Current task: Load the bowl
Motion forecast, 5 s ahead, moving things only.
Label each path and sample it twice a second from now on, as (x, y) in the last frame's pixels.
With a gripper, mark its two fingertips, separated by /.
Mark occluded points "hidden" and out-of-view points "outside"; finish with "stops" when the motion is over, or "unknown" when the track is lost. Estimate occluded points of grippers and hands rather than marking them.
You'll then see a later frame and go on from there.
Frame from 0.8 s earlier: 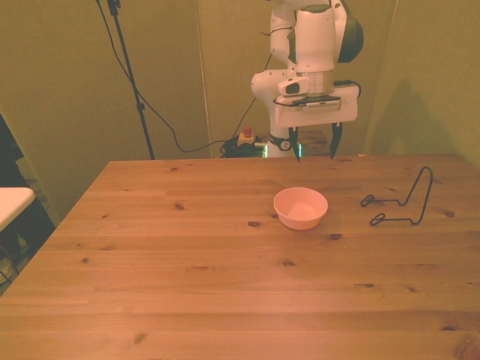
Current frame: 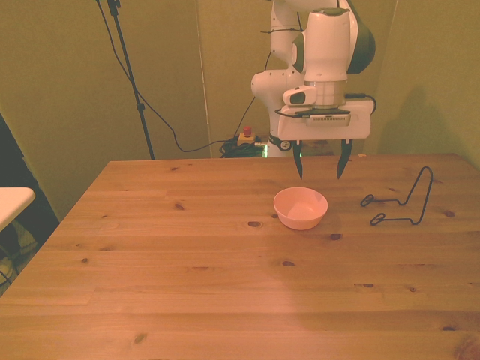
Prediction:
pink bowl: (301, 208) (301, 208) (301, 208) (301, 208) (301, 208) (319, 205) (351, 196) (384, 188) (406, 183) (403, 189) (400, 193)
robot gripper: (301, 179)/(338, 178) (303, 202)/(340, 204) (306, 213)/(337, 216) (312, 216)/(330, 218) (320, 215)/(327, 218) (341, 201)/(346, 207) (371, 189)/(377, 193) (401, 176)/(409, 178) (420, 168)/(430, 170) (417, 174)/(426, 175) (414, 178)/(422, 178)

